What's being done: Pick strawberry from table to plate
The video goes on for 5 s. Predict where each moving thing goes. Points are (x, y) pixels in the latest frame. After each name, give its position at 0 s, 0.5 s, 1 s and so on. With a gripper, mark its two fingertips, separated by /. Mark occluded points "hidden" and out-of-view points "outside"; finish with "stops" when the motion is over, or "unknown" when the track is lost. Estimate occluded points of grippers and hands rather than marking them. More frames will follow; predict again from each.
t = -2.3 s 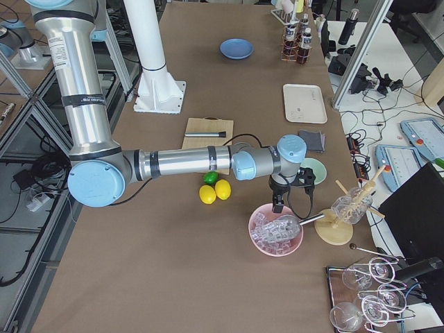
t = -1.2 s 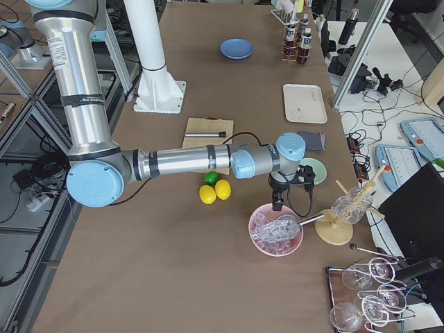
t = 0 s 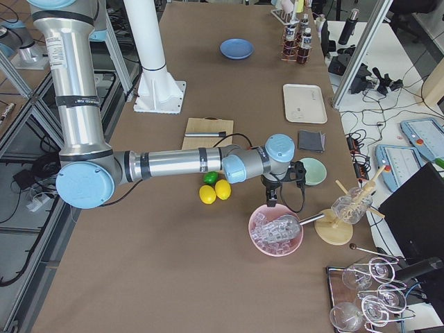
blue plate: (237, 49) (237, 49) (237, 49) (237, 49) (237, 49) (237, 49) (238, 49) (242, 52) (247, 55) (244, 67) (240, 81)
left gripper: outside outside (245, 32)/(245, 30) (245, 37)/(245, 35) (245, 41)/(245, 39) (244, 42)/(244, 40) (244, 42)/(244, 40) (246, 43)/(246, 42) (248, 44)/(248, 43) (244, 56)/(244, 55) (239, 69)/(239, 68)
right gripper: (271, 207)/(271, 203) (267, 210)/(267, 206) (264, 213)/(264, 209) (263, 213)/(263, 209) (263, 213)/(263, 209) (263, 213)/(263, 209) (263, 209)/(263, 205) (265, 193)/(265, 189) (268, 177)/(268, 173) (260, 166)/(260, 162) (251, 155)/(251, 151)

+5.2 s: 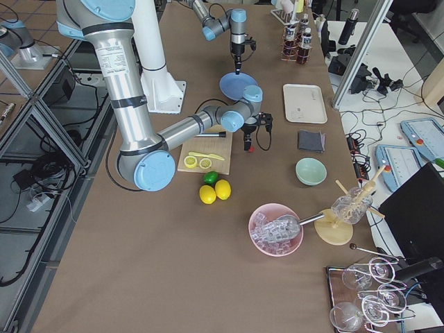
blue plate: (239, 86) (234, 90) (234, 92) stops
red strawberry: (251, 149) (251, 149) (254, 141) (257, 130) (256, 115) (245, 95) (236, 94) (231, 93) stops
left gripper: (237, 74)/(237, 73) (234, 78)/(234, 77) (235, 77)/(235, 75) (238, 74)/(238, 71) (242, 63)/(242, 61) (250, 43)/(250, 41) (253, 42)/(253, 40) (255, 41)/(255, 39) (255, 40)/(255, 38) (259, 29)/(259, 27) outside
right gripper: (247, 151)/(248, 147) (252, 154)/(252, 149) (255, 145)/(255, 141) (258, 134)/(258, 131) (257, 118)/(257, 115) (245, 98)/(245, 95) (237, 97)/(237, 93) (232, 96)/(232, 92) (236, 95)/(236, 92) (253, 108)/(253, 105) (272, 156)/(275, 153)

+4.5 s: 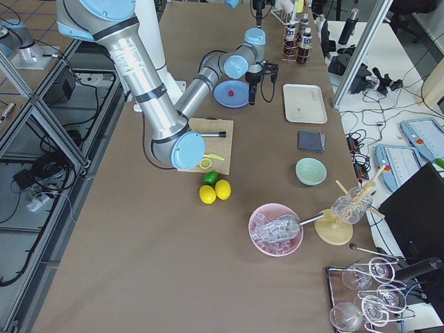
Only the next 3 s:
right gripper: (252, 105)/(252, 102) (271, 153)/(274, 151) (282, 194)/(286, 190) (286, 223)/(291, 220) stops

